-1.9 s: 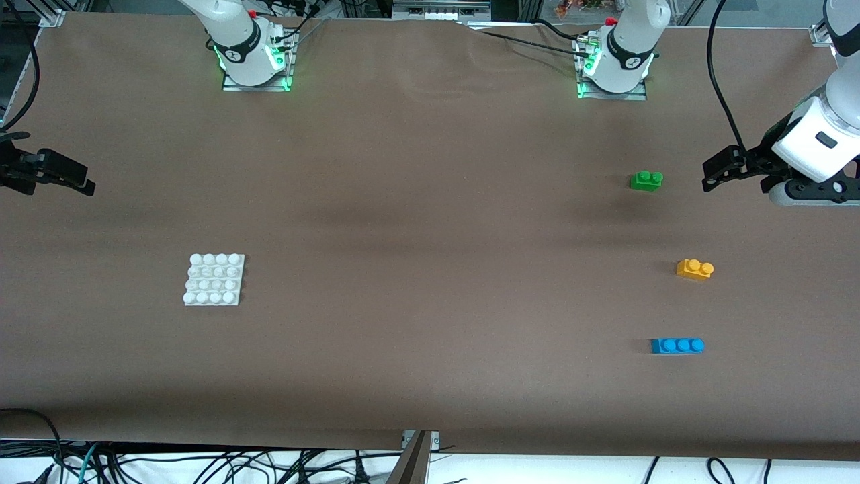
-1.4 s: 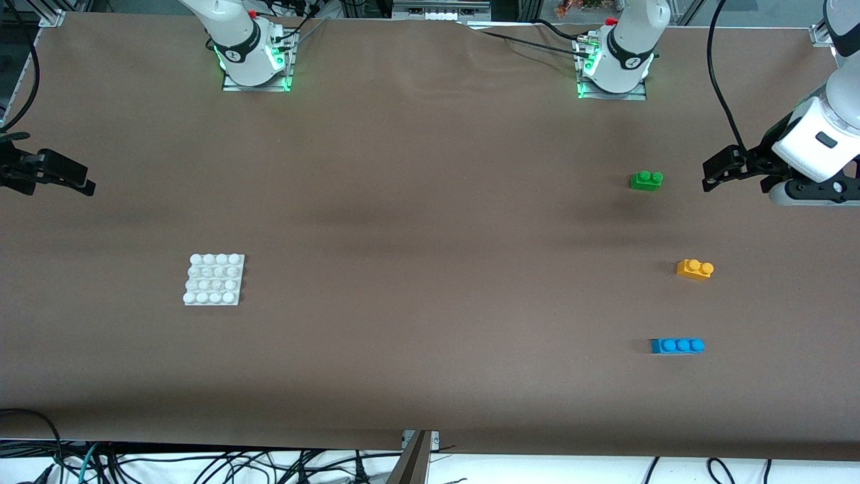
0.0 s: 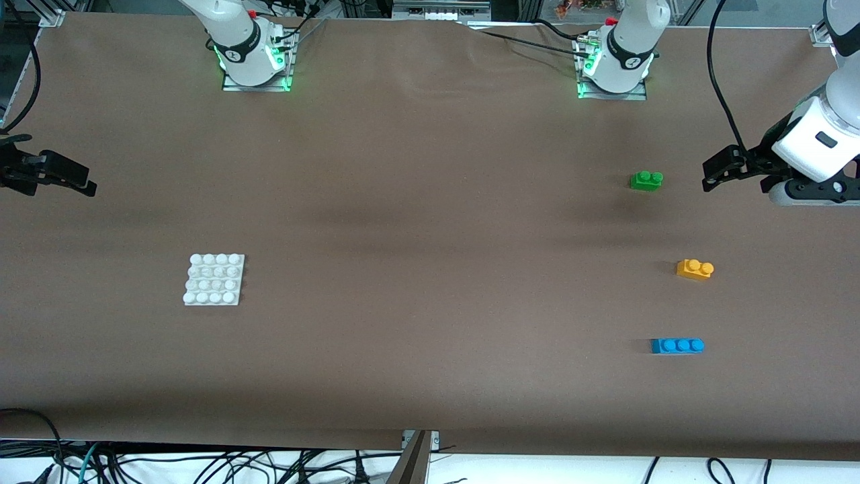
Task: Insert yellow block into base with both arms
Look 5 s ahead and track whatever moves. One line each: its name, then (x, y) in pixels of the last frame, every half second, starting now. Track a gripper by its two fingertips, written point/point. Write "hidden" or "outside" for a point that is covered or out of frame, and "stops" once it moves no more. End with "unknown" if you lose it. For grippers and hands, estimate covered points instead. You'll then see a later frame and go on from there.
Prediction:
robot's right gripper: (37, 190)/(91, 191) (37, 190)/(91, 191) (37, 190)/(91, 191) (37, 190)/(91, 191) (44, 195)/(98, 196) (78, 218)/(127, 220) (117, 256)/(160, 258) (150, 274)/(189, 275) (168, 280)/(205, 281) (178, 278)/(214, 279) (182, 277)/(218, 278)

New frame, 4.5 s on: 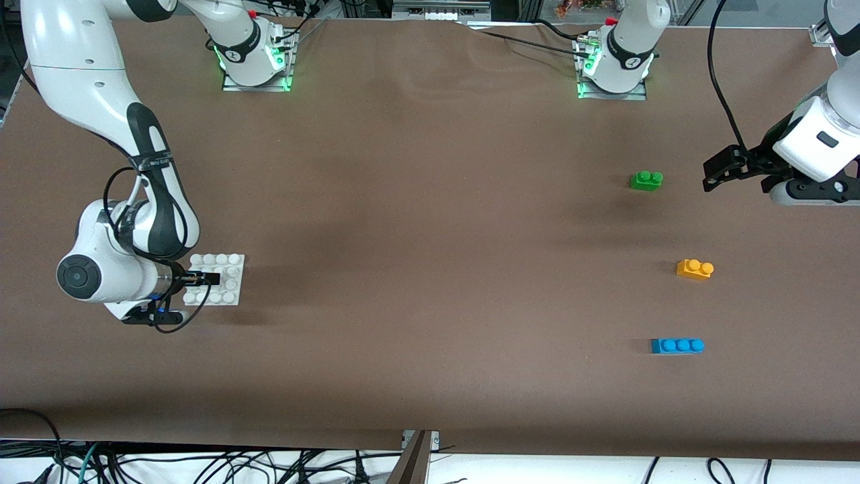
white studded base plate: (214, 280) (214, 280) (214, 280) (217, 281) (230, 288) (266, 292) (310, 290) (356, 283) (393, 268) (429, 253) (455, 241)
robot's right gripper: (178, 278)/(214, 279) (183, 277)/(218, 278) (186, 278)/(221, 278) (187, 280)/(222, 280) (199, 290)/(234, 288) (241, 297)/(277, 292) (278, 294)/(313, 291) (330, 282)/(364, 281) (378, 265)/(413, 265) (409, 256)/(443, 254) (432, 243)/(466, 240)

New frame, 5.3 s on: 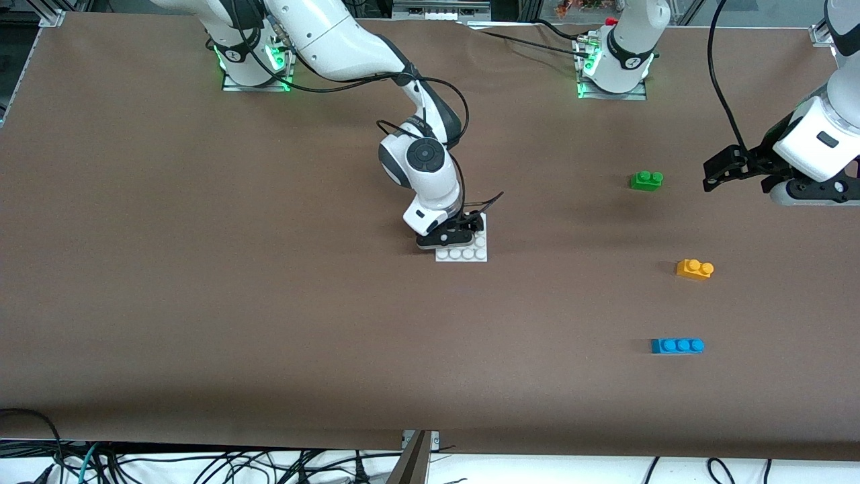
robot's left gripper: (707, 186)/(760, 186) (707, 186)/(760, 186) (708, 186)/(761, 186) (708, 186)/(762, 186) (710, 187)/(763, 186) (709, 186)/(763, 186) (709, 186)/(762, 186) (708, 187)/(762, 187) (707, 187)/(760, 187) (734, 200)/(785, 200) (759, 225)/(808, 229)
robot's right gripper: (438, 239)/(472, 236) (438, 238)/(472, 236) (440, 235)/(474, 234) (434, 242)/(471, 241) (357, 284)/(400, 279) (251, 318)/(297, 313) (100, 309)/(152, 313) (9, 253)/(68, 256) outside/(56, 208) outside/(61, 199) (5, 202)/(66, 198)

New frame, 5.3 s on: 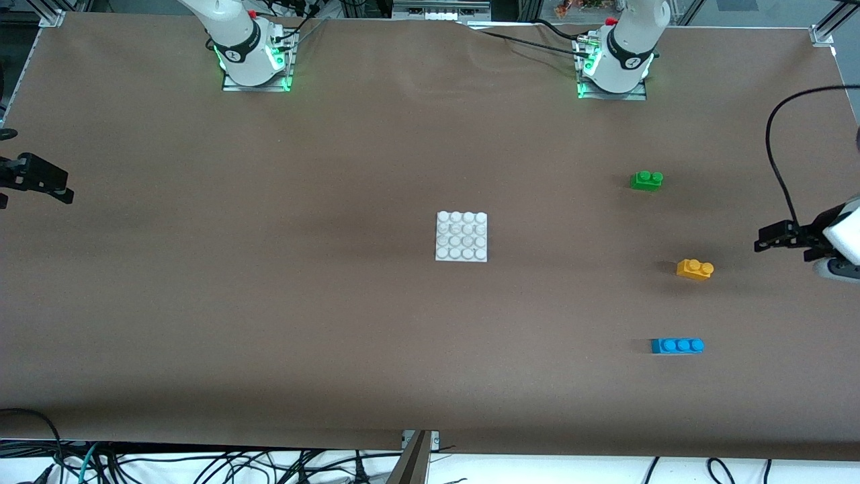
robot's left gripper: (758, 247)/(804, 255) (714, 255)/(753, 265) (689, 262)/(726, 272) (676, 267)/(712, 277) (671, 265)/(705, 276) (676, 267)/(700, 276) (686, 261)/(711, 272) (631, 256)/(659, 263) (540, 241)/(569, 244) (461, 235)/(487, 237) (450, 227)/(476, 229)

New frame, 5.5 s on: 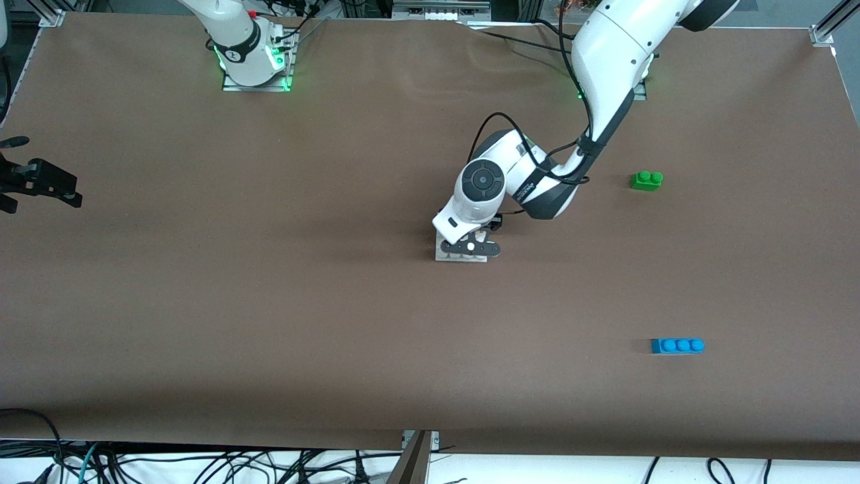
robot's left gripper: (454, 225)/(479, 227) (452, 230)/(477, 231) (449, 227)/(473, 228) (449, 227)/(474, 229) (449, 228)/(473, 230) (445, 227)/(478, 229) (444, 225)/(480, 225) (479, 211)/(519, 206) (539, 205)/(586, 200) (637, 202)/(688, 197) (704, 186)/(756, 186)

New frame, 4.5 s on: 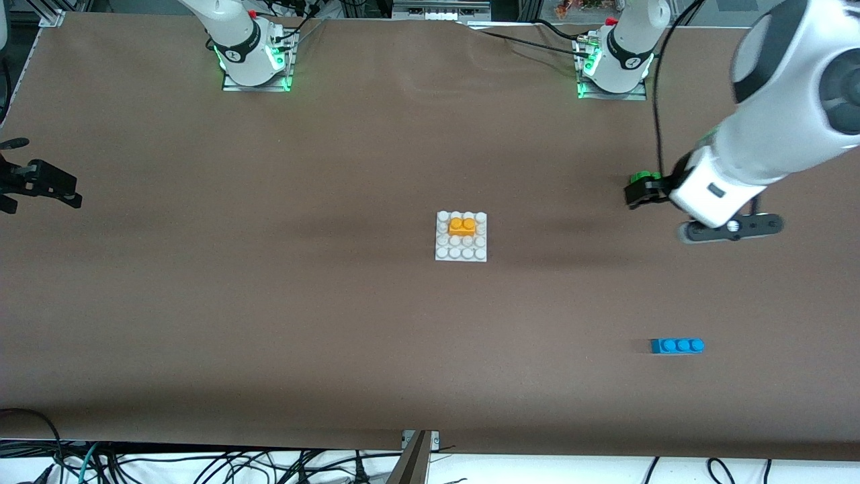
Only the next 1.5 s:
robot's left gripper: (631, 203)/(682, 198) (702, 186)/(754, 185) stops

